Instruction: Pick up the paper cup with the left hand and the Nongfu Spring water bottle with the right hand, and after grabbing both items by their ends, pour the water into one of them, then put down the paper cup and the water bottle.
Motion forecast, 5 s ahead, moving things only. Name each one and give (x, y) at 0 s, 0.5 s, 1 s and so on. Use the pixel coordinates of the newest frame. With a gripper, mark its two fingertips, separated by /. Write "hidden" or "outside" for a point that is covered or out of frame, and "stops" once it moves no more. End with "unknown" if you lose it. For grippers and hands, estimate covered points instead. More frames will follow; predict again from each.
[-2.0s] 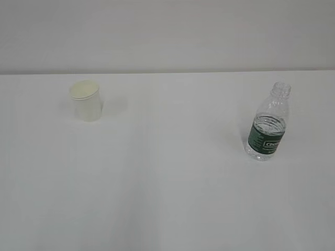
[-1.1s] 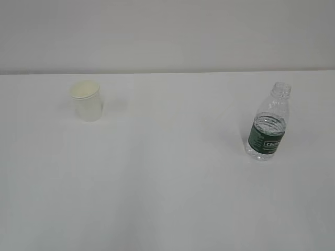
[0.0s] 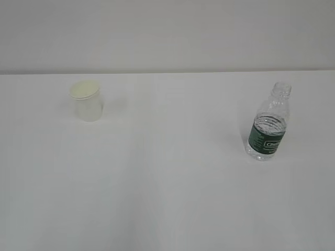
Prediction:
robot's left gripper: outside outside outside outside outside outside outside (11, 131)/(36, 133) (34, 138)/(56, 144) (33, 145)/(54, 154) (19, 142)/(42, 148)
robot's right gripper: outside outside outside outside outside outside outside (332, 112)/outside (322, 122)/outside (294, 128)/(328, 120) (283, 147)/(314, 140)

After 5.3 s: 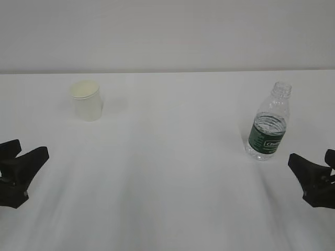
robot's left gripper: (21, 145)/(43, 151) (20, 166)/(48, 171) (32, 155)/(60, 160) (42, 137)/(70, 143) (53, 135)/(79, 140) (56, 133)/(82, 138) stops
robot's right gripper: (291, 161)/(322, 156) (294, 169)/(326, 166) (290, 161)/(321, 157) (280, 163)/(310, 159) (266, 160)/(294, 156) (260, 157)/(287, 153) (257, 147)/(283, 144) (252, 133)/(278, 130) (248, 137)/(273, 133) (246, 139)/(270, 136) (245, 137)/(269, 134)

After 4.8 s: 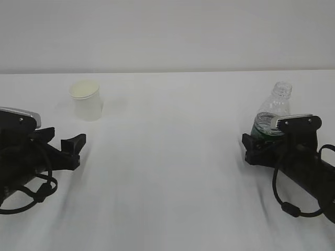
clear water bottle with green label: (269, 123) (269, 123) (269, 122) (268, 121) (268, 120) (268, 117) (270, 105) (267, 106) stops
robot's left gripper: (56, 133)/(82, 138) (56, 133)/(82, 138) (55, 133)/(81, 138) (55, 133)/(81, 138) (54, 133)/(80, 138) (58, 135)/(83, 140) (67, 117)/(92, 121) (76, 115)/(100, 119) (72, 103)/(95, 106) (77, 105)/(100, 107) (79, 102)/(101, 104)
robot's right gripper: (245, 140)/(269, 136) (244, 135)/(268, 132) (244, 134)/(268, 131) (244, 130)/(268, 126) (246, 129)/(266, 126) (245, 127)/(265, 124) (247, 114)/(268, 109) (244, 115)/(265, 109) stops

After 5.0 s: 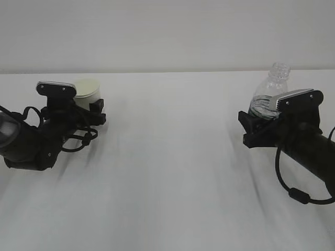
white paper cup: (87, 99) (84, 96) (81, 93) (81, 93) (89, 101) (98, 109) (122, 126) (152, 132) (184, 153) (196, 157) (206, 155)
clear water bottle with green label: (265, 107) (264, 107) (263, 107) (262, 107) (260, 105) (258, 102) (254, 99) (252, 98) (255, 96) (259, 95) (262, 94)
robot's left gripper: (79, 101)/(101, 103) (80, 99)/(102, 100) (84, 97)/(101, 99) (77, 91)/(94, 93) (83, 98)/(100, 102) (104, 110)/(119, 116) (131, 121)/(142, 132) (162, 127)/(173, 141) (198, 150)/(208, 170) (201, 150)/(212, 171) (218, 148)/(230, 171)
robot's right gripper: (242, 116)/(263, 110) (240, 117)/(261, 110) (240, 117)/(261, 110) (240, 117)/(261, 110) (237, 118)/(257, 111) (234, 117)/(254, 107) (228, 117)/(247, 106) (225, 117)/(243, 104) (229, 116)/(247, 101) (235, 121)/(252, 103) (241, 116)/(256, 94)

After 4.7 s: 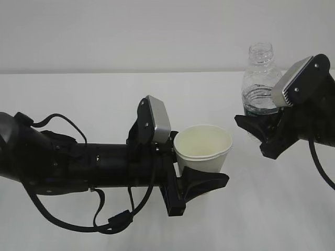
white paper cup: (203, 159) (209, 152) (214, 157) (218, 161) (219, 165) (215, 157) (215, 154) (216, 155) (217, 157) (219, 160) (219, 160)
clear water bottle with green label: (261, 95) (262, 93) (261, 95) (260, 98) (259, 101) (259, 102) (258, 100) (258, 99) (259, 99) (259, 97) (259, 94)
robot's left gripper: (212, 155)/(223, 177) (218, 148)/(230, 171) (218, 149)/(230, 171) (229, 157)/(240, 182) (229, 160)/(240, 186) (223, 153)/(236, 176) (223, 150)/(235, 172) (226, 152)/(238, 176) (228, 154)/(240, 178) (230, 155)/(241, 180) (230, 161)/(241, 186)
robot's right gripper: (239, 120)/(255, 101) (241, 119)/(256, 96) (241, 122)/(254, 97) (242, 123)/(253, 96) (244, 124)/(252, 96) (246, 122)/(253, 93) (247, 115)/(251, 86) (250, 110)/(253, 81) (251, 109)/(253, 79) (250, 103)/(251, 74) (251, 99)/(251, 70)

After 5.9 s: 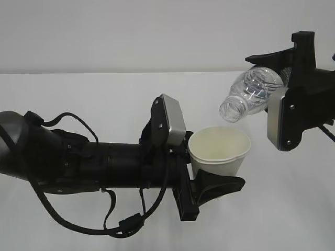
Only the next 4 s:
clear water bottle with green label: (258, 90) (258, 91) (257, 90) (257, 89) (257, 86) (257, 83) (256, 81) stops
robot's left gripper: (229, 157)/(240, 182) (230, 159)/(241, 184) (230, 160)/(241, 184) (230, 160)/(241, 184) (229, 158)/(240, 182) (227, 152)/(239, 174) (227, 152)/(239, 174) (228, 154)/(239, 177) (227, 155)/(239, 177)
robot's right gripper: (249, 90)/(250, 61) (250, 90)/(249, 62) (249, 88)/(249, 60) (249, 88)/(249, 60) (248, 85)/(248, 56) (248, 80)/(248, 51) (248, 80)/(248, 51) (247, 76)/(248, 47) (247, 76)/(248, 47)

